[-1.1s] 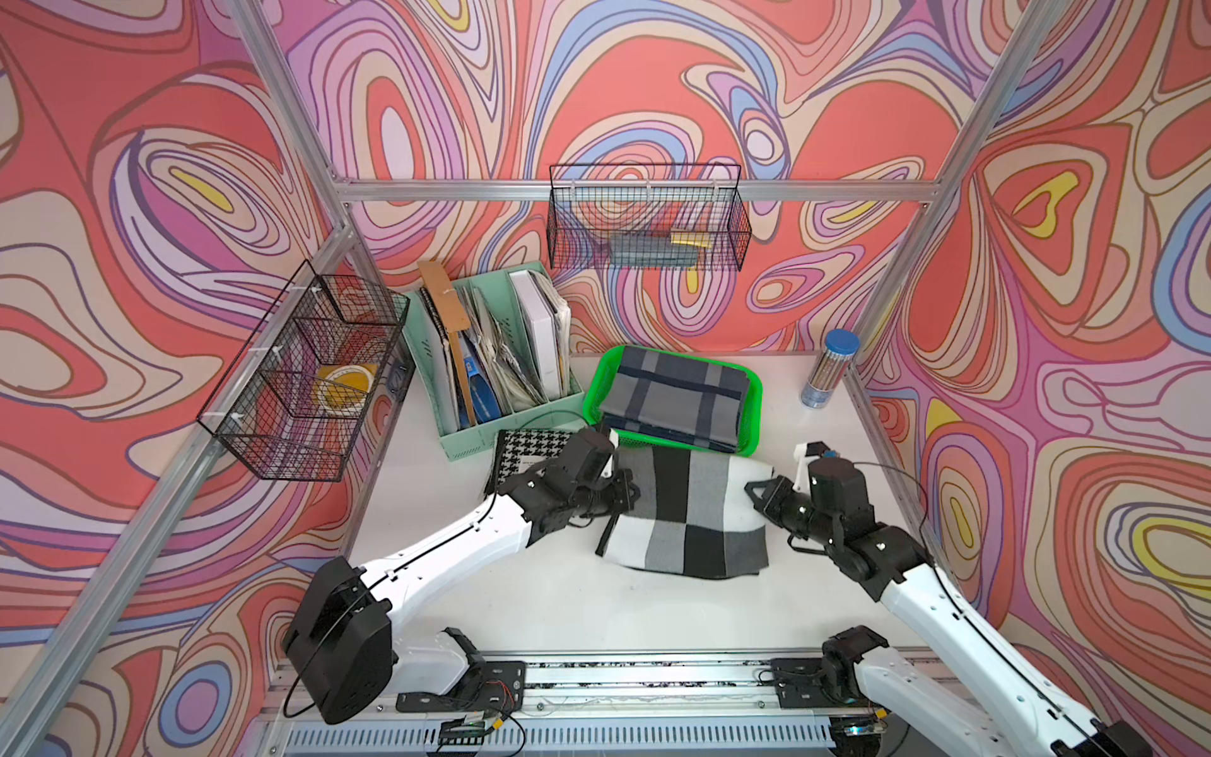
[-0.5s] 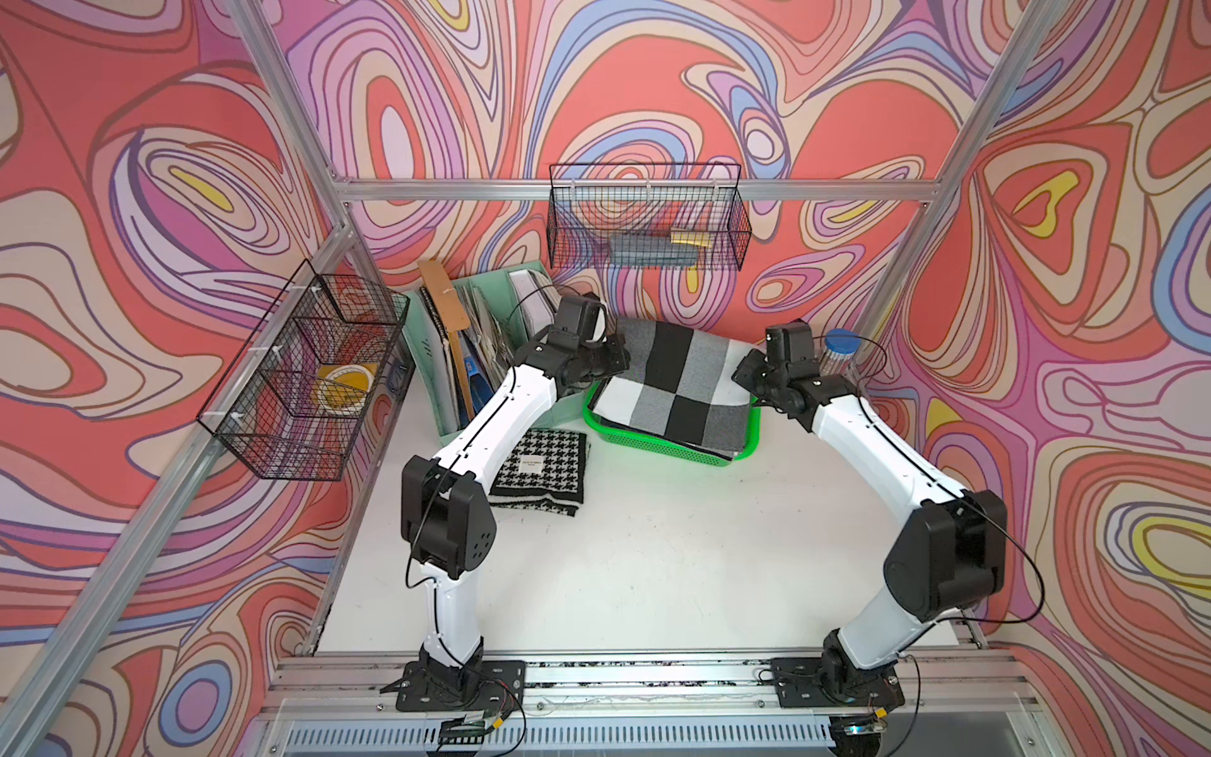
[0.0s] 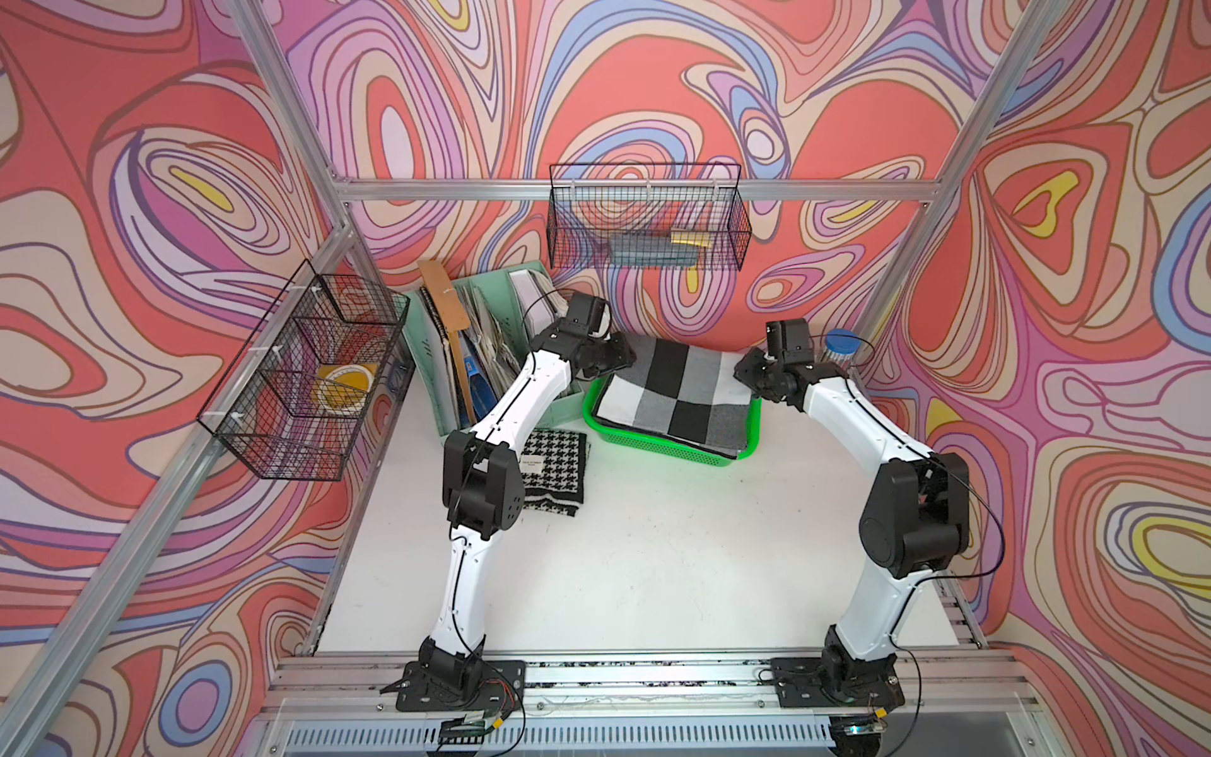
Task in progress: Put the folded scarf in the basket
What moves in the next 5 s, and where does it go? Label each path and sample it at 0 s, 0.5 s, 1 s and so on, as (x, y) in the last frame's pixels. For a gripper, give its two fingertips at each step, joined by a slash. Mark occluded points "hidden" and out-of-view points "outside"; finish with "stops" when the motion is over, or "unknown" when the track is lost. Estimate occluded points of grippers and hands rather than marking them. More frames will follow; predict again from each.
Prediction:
black and white houndstooth scarf: (539, 469) (539, 469) (539, 469) (539, 469) (539, 469) (568, 485) (617, 511) (626, 517) (626, 517) (631, 495) (638, 467)
robot's left gripper: (622, 361)/(637, 355) (575, 415)/(614, 399) (517, 509)/(559, 494) (498, 518)/(542, 500) (489, 521)/(535, 502) (491, 523)/(537, 504) (540, 519)/(577, 501) (556, 528)/(592, 514) (566, 527)/(598, 514) (582, 527)/(583, 526) (588, 492)/(590, 491)
robot's right gripper: (738, 367)/(753, 377) (715, 386)/(738, 404) (605, 475)/(631, 487) (570, 480)/(597, 491) (561, 479)/(585, 489) (603, 498)/(605, 499) (661, 520)/(693, 533) (665, 521)/(694, 539) (655, 515)/(680, 533) (651, 516)/(652, 517) (650, 500)/(652, 501)

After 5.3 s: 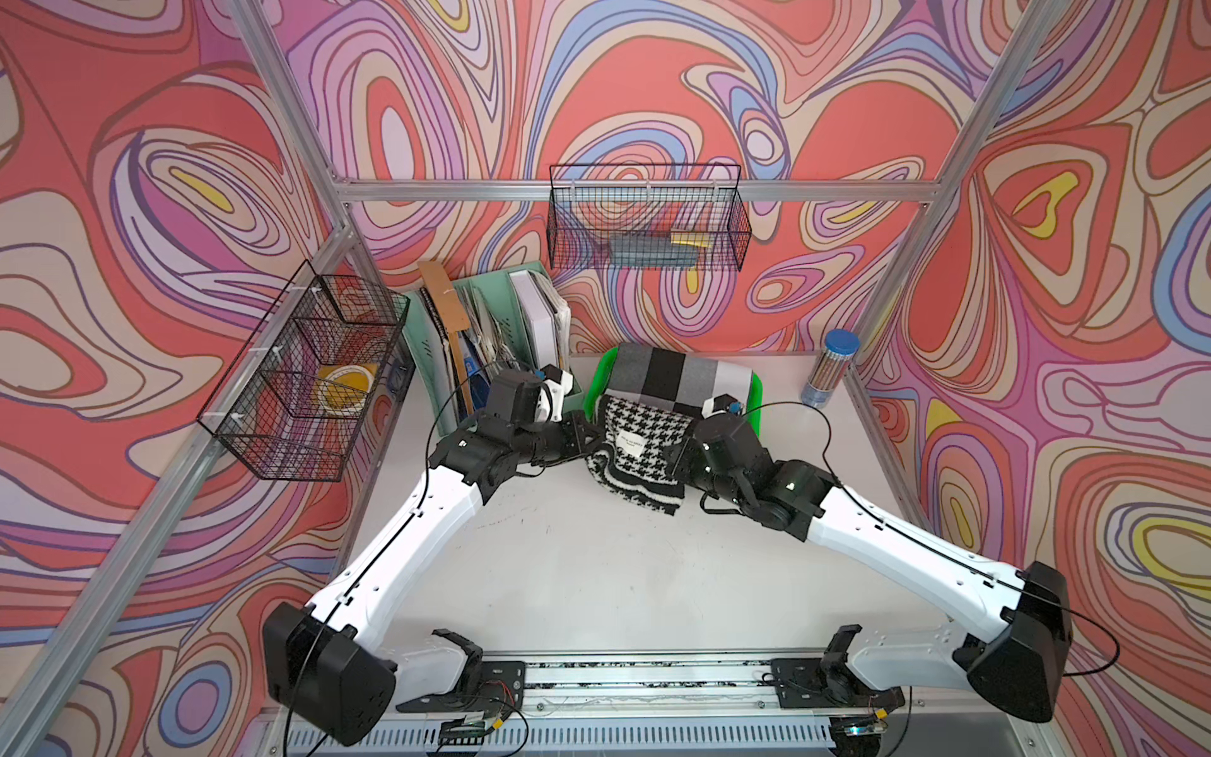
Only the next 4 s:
black and white houndstooth scarf: (641, 450) (687, 388) stops
robot's left gripper: (604, 437)/(605, 436) (646, 371)/(648, 370) (623, 378)/(658, 366) (558, 405)/(604, 400) (471, 453)/(525, 447) (453, 480)/(501, 475) (458, 463)/(505, 459) stops
robot's right gripper: (668, 452)/(670, 452) (715, 389)/(717, 390) (703, 388)/(729, 403) (786, 399)/(828, 425) (813, 452)/(866, 471) (791, 465)/(843, 475) (789, 448)/(838, 459) (771, 442)/(814, 447) (764, 439)/(807, 442)

